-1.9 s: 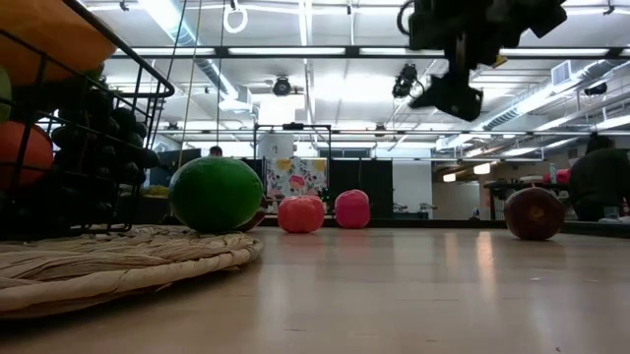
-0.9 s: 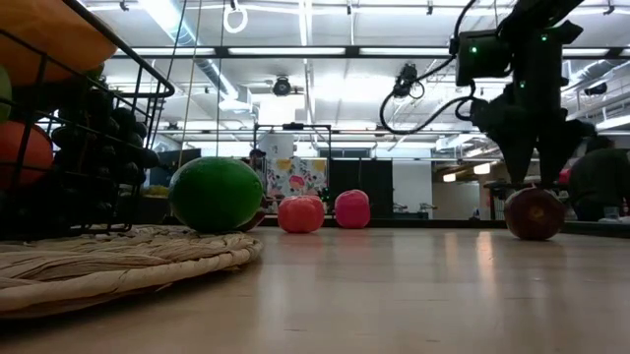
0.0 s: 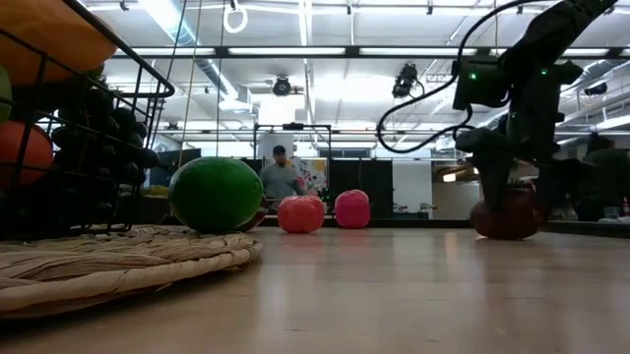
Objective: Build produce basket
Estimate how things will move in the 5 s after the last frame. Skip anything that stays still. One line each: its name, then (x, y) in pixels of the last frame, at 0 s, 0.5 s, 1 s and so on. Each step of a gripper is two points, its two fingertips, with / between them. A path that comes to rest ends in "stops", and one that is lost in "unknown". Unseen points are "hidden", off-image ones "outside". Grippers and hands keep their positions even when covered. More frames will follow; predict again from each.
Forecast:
dark red apple: (506, 214) (457, 174) hidden hidden hidden hidden hidden hidden hidden hidden hidden
robot's left gripper: outside outside (315, 4)/outside outside outside outside outside outside outside outside outside
robot's right gripper: (489, 211)/(536, 224) (463, 196)/(494, 215) (401, 16)/(406, 67) outside outside outside outside outside outside outside outside/(410, 25)

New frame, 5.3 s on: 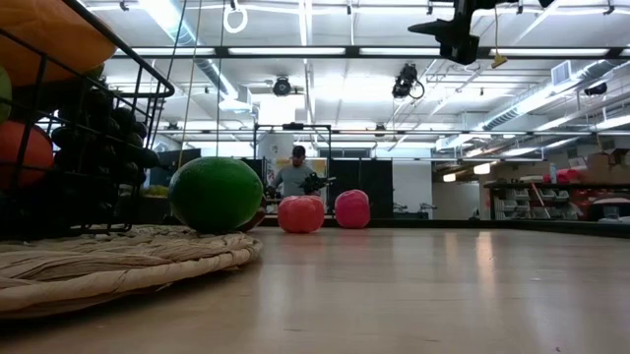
robot's left gripper: outside outside outside outside outside (199, 12)/outside outside (266, 5)/outside (284, 86)/(321, 37) (275, 133)/(284, 96) (247, 177)/(232, 156)
robot's right gripper: outside/(411, 29) outside/(413, 37) (424, 7)/(430, 60) (410, 33)/(421, 78) (405, 48)/(417, 87) (400, 103)/(415, 136) (351, 80)/(359, 126) (404, 109)/(407, 153) (485, 106)/(485, 137) (493, 51)/(499, 90) (494, 44)/(505, 85)

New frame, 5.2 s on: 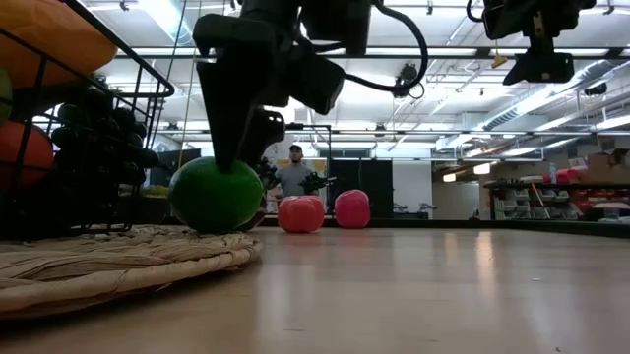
green lime: (216, 195) (229, 172) (242, 149) (252, 131) hidden hidden hidden hidden hidden hidden hidden
robot's left gripper: (239, 186)/(223, 167) (232, 202)/(212, 189) (223, 199)/(207, 190) (291, 113)/(295, 92) (270, 27)/outside outside outside (18, 15)/outside outside (43, 22)/outside (185, 51)/(223, 22)
robot's right gripper: (495, 42)/(506, 84) (493, 43)/(504, 85) (496, 41)/(505, 83) (501, 38)/(508, 81) (519, 19)/(523, 70) (511, 18)/(515, 68) (509, 20)/(512, 69) (501, 28)/(507, 74) (496, 33)/(504, 76) (508, 43)/(511, 84) (525, 62)/(524, 97)

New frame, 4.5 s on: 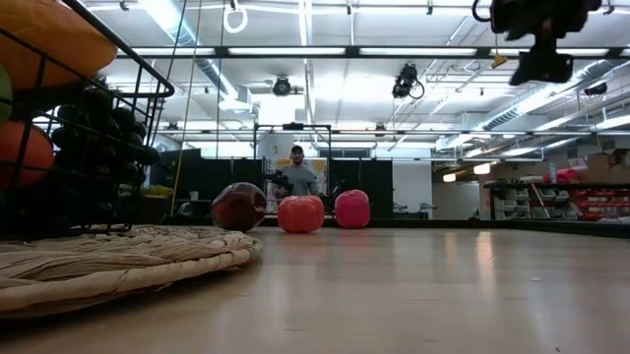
red tomato: (300, 214) (300, 214) (300, 214) (300, 214) (300, 214) (300, 214) (287, 214) (277, 213) (267, 213) (252, 211) (247, 182)
robot's left gripper: (43, 22)/outside (185, 51)/(223, 22) (277, 115)/(306, 94) (299, 145)/(324, 129) (291, 180)/(318, 177) (294, 190)/(323, 188) (293, 205)/(325, 203) (277, 212)/(310, 209) (267, 215)/(301, 211) (262, 215)/(282, 212) (262, 198)/(280, 192)
robot's right gripper: (508, 43)/(511, 84) (525, 62)/(524, 97) (482, 66)/(497, 98) (473, 79)/(497, 107) (470, 79)/(495, 109) (474, 76)/(497, 107) (476, 75)/(499, 107) (477, 74)/(499, 107) (477, 75)/(498, 107) stops

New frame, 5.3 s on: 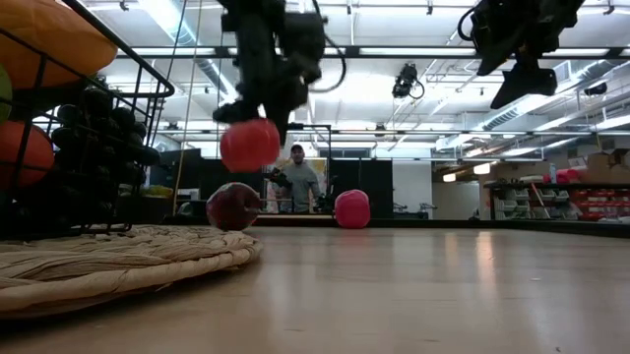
red tomato: (250, 145) (214, 73) (177, 2) hidden hidden hidden hidden hidden hidden hidden hidden
robot's left gripper: (261, 154)/(278, 146) (236, 58)/(253, 44) (207, 12)/outside outside outside (162, 53)/(183, 42) (277, 58)/(284, 48) (307, 66)/(317, 50) (335, 69)/(343, 43) (359, 42)/(375, 7) (363, 20)/outside
robot's right gripper: (481, 77)/(493, 108) (482, 78)/(493, 108) (485, 75)/(493, 107) (487, 75)/(492, 106) (490, 73)/(492, 105) (469, 72)/(476, 102) (539, 104)/(561, 127) (607, 89)/outside outside outside outside

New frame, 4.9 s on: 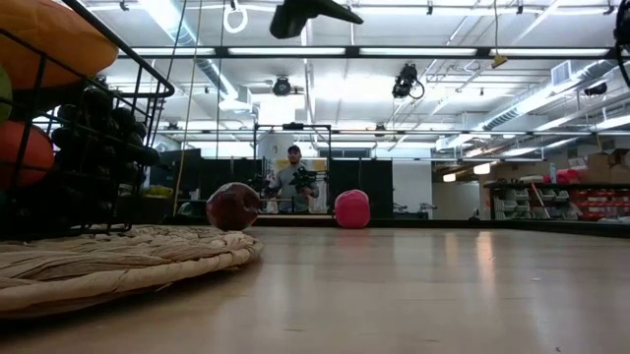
red and yellow mango: hidden hidden hidden hidden (628, 154) (537, 57) (507, 19) (485, 6) (461, 5) (442, 14) (431, 21)
robot's left gripper: (362, 23)/outside (382, 30)/outside (386, 31)/outside outside outside outside outside outside outside (397, 1)/outside outside
robot's right gripper: outside outside outside outside outside (481, 49)/(497, 100) outside/(469, 52) outside/(447, 41) outside/(432, 38) (417, 3)/(420, 46) outside/(412, 35)

